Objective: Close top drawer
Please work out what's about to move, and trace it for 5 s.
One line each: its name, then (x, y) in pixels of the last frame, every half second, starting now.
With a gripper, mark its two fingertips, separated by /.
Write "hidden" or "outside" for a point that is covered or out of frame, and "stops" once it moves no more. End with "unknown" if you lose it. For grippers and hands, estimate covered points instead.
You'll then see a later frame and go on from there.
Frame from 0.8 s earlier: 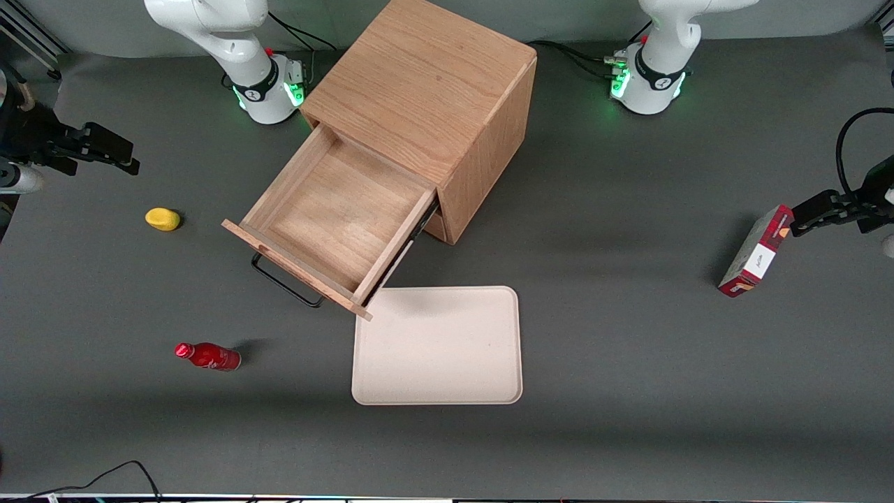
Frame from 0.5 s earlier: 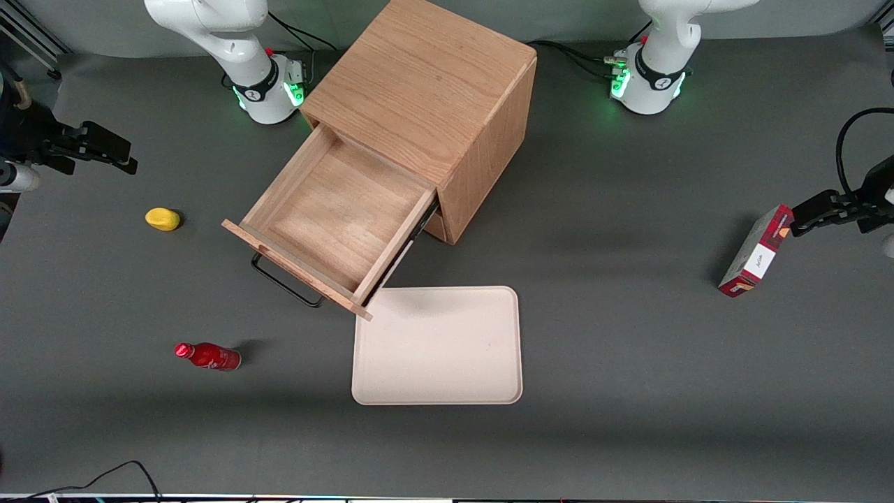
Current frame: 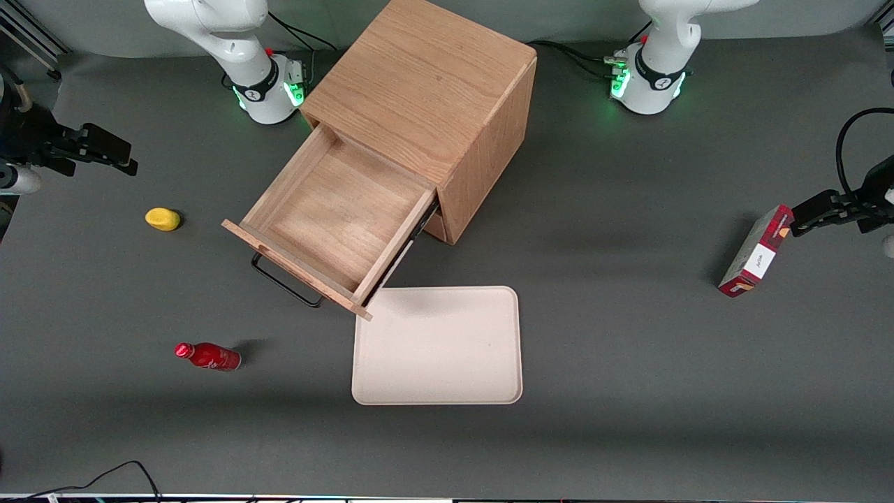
gripper: (77, 172)/(135, 170) (80, 179)/(138, 170) (91, 198)/(147, 172) (161, 241)/(206, 197) (167, 256)/(208, 210) (210, 295)/(242, 254) (239, 307)/(266, 271) (250, 309)/(278, 275) (260, 314)/(288, 282) (267, 314)/(294, 283) (275, 301)/(304, 271)

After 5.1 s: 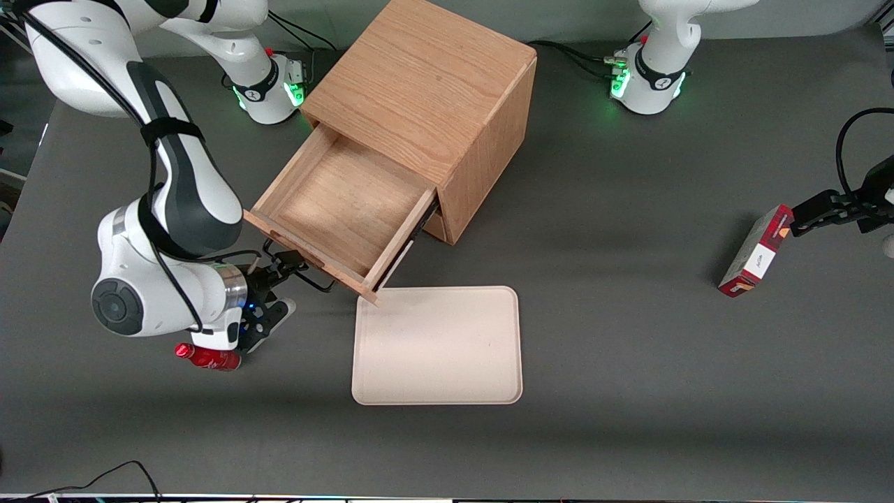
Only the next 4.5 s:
wooden top drawer: (346, 205) (359, 189) (372, 172) (382, 159) (391, 147) (399, 137) stops
gripper: (276, 296)/(305, 267) (291, 271)/(321, 244) (307, 251)/(337, 225) (311, 233)/(342, 208) (315, 213)/(346, 189) (323, 200)/(354, 175) (333, 190)/(364, 166) (331, 189)/(363, 164) (284, 183)/(322, 152) (177, 145)/(234, 132)

